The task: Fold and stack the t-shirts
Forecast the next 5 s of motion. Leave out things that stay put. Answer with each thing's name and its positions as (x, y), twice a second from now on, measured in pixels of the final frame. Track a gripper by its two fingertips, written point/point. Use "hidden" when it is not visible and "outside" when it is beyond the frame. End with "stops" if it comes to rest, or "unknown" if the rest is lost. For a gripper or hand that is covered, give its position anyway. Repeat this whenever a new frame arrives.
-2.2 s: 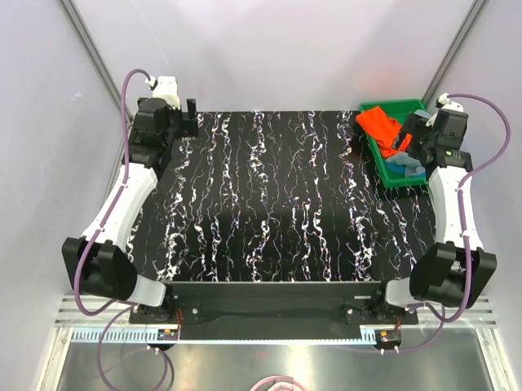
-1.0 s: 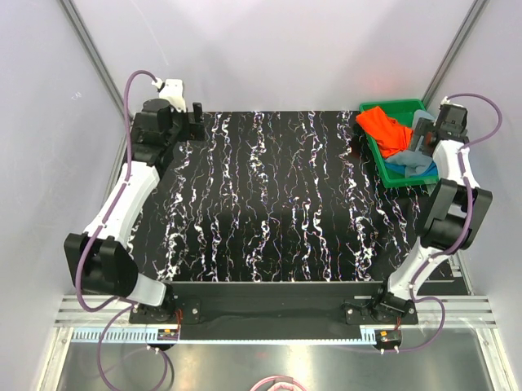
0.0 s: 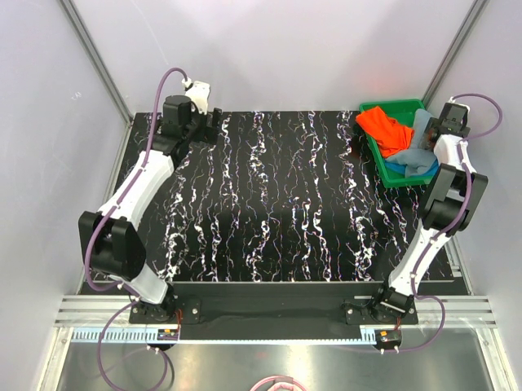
teal t-shirt: (414, 166) (414, 166) (414, 166) (416, 166) (409, 158) (347, 123) (258, 151) (251, 191) stops
grey-blue t-shirt: (420, 144) (420, 144) (420, 144) (420, 144) (417, 144) (403, 144) stops
robot's left gripper: (188, 122)/(215, 129) (190, 123)/(216, 130) (193, 123)/(220, 131) (199, 121)/(226, 131) (197, 122)/(224, 130) (159, 112)/(190, 115) (156, 120)/(187, 123) (171, 163)/(198, 169) (168, 166)/(194, 173) (170, 183)/(194, 186) (133, 162)/(162, 160)
robot's right gripper: (429, 148)/(449, 154) (432, 149)/(457, 157) (440, 164)/(460, 173) (440, 166)/(444, 168) (440, 151)/(440, 151) (311, 82)/(311, 82) (319, 113)/(342, 106) (305, 175)/(319, 157) (306, 197)/(315, 185) (286, 180)/(291, 170) (243, 225)/(244, 210)

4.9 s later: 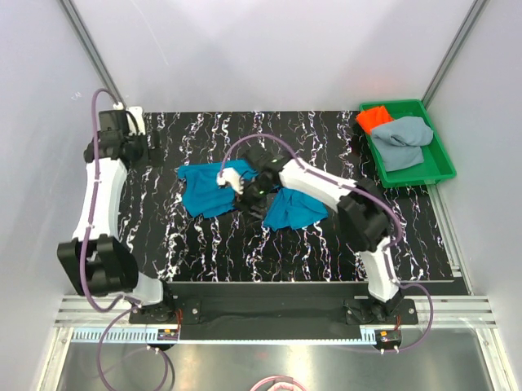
robot's left gripper: (133, 163)/(162, 161) (162, 201)/(187, 206) (175, 194)/(198, 202) (175, 188)/(198, 196) (175, 188)/(198, 196) (175, 188)/(199, 196) (193, 203)/(211, 215) (202, 209)/(218, 219) (192, 184)/(210, 192) (191, 176)/(210, 183) (190, 177)/(209, 184)
robot's right gripper: (246, 223)/(247, 208) (277, 212)/(284, 197) (283, 201)/(294, 188) (271, 236)/(278, 223) (269, 235)/(276, 221) (275, 225)/(275, 225) (279, 191)/(279, 191) (297, 132)/(297, 132) (298, 170)/(298, 170) (297, 208)/(302, 197) (310, 185)/(319, 180)

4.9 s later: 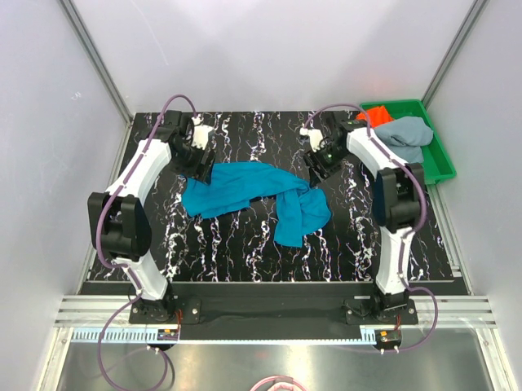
teal t-shirt: (255, 196) (255, 196) (255, 196) (255, 196) (255, 196) (255, 196) (255, 196) (255, 196) (255, 196) (256, 195) (258, 184)
robot's left gripper: (191, 176)/(210, 183) (190, 179)/(209, 186) (191, 176)/(210, 184) (190, 177)/(209, 184) (196, 192)/(213, 200) (203, 218)/(218, 224) (204, 216)/(219, 221) (196, 218)/(212, 222) (197, 215)/(211, 218) (207, 216)/(207, 216) (200, 180)/(200, 180)
robot's right gripper: (311, 187)/(320, 181) (311, 177)/(320, 172) (316, 193)/(324, 189) (313, 188)/(320, 185) (315, 194)/(323, 191) (316, 195)/(323, 192) (315, 195)/(323, 192) (316, 198)/(323, 196) (317, 197)/(320, 196) (318, 197)/(318, 197) (322, 180)/(322, 180)

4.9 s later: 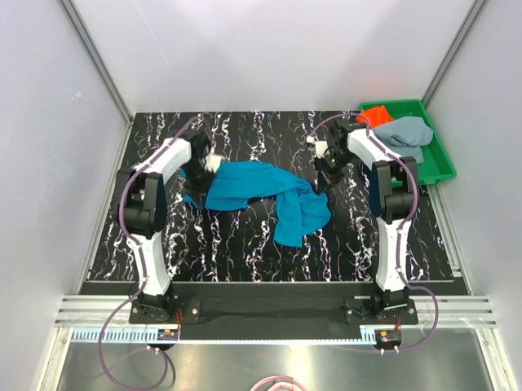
teal t-shirt: (256, 194) (263, 154) (276, 172) (275, 173) (275, 173) (275, 173) (256, 171) (265, 178) (269, 181) stops
robot's left gripper: (203, 207)/(203, 207) (187, 129)/(187, 129) (179, 171)/(196, 179) (215, 184)/(226, 191) (219, 183)/(230, 188) (219, 188)/(219, 188) (209, 146)/(209, 146) (201, 137)/(201, 137) (205, 145)/(220, 153) (196, 151)/(209, 155) (202, 166)/(212, 169)
robot's right gripper: (319, 194)/(319, 194) (347, 118)/(347, 118) (350, 138)/(350, 138) (347, 137)/(347, 137) (346, 137)/(346, 137) (345, 138)/(345, 138) (348, 138)/(348, 138) (354, 121)/(354, 121) (340, 131)/(340, 131) stops

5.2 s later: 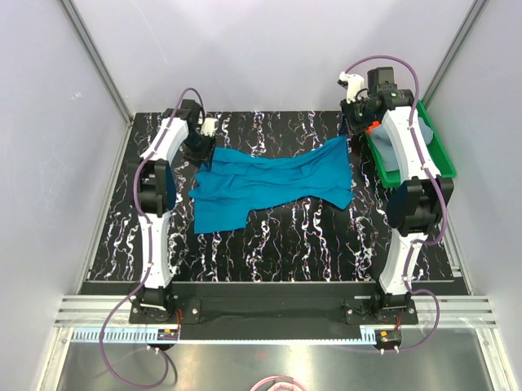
robot's left gripper: (201, 167)/(211, 169) (207, 170)/(208, 170) (205, 158)/(206, 158) (201, 137)/(201, 137) (197, 122)/(197, 122) (200, 148)/(212, 151) (197, 139)/(208, 143) (199, 139)/(210, 143) (211, 136)/(220, 139) (224, 131)/(235, 134) (228, 115)/(239, 116)

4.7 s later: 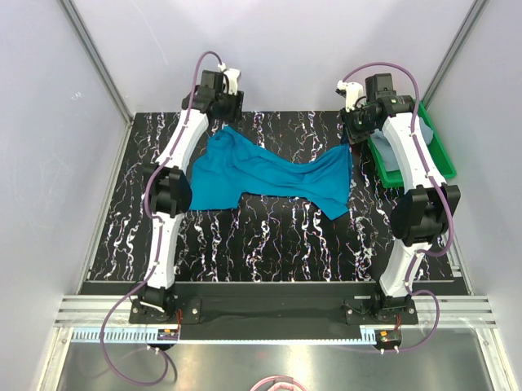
teal t-shirt: (266, 175) (266, 175) (266, 175) (266, 175) (266, 175) (266, 175) (269, 172) (274, 156) (275, 134) (276, 151) (269, 189)
robot's left gripper: (229, 116)/(240, 119) (225, 123)/(236, 124) (222, 128)/(233, 129) (223, 136)/(232, 137) (224, 128)/(229, 129) (226, 127)/(230, 127) (230, 125)/(230, 125) (170, 53)/(170, 53) (160, 58)/(160, 58) (131, 88)/(131, 88) (61, 99)/(61, 99)
robot's right gripper: (342, 142)/(342, 142) (343, 146)/(343, 146) (343, 145)/(343, 145) (345, 145)/(345, 145) (341, 146)/(341, 146) (340, 146)/(340, 146) (343, 144)/(343, 144) (381, 104)/(381, 104) (398, 76)/(398, 76) (419, 114)/(419, 114) (430, 162)/(430, 162)

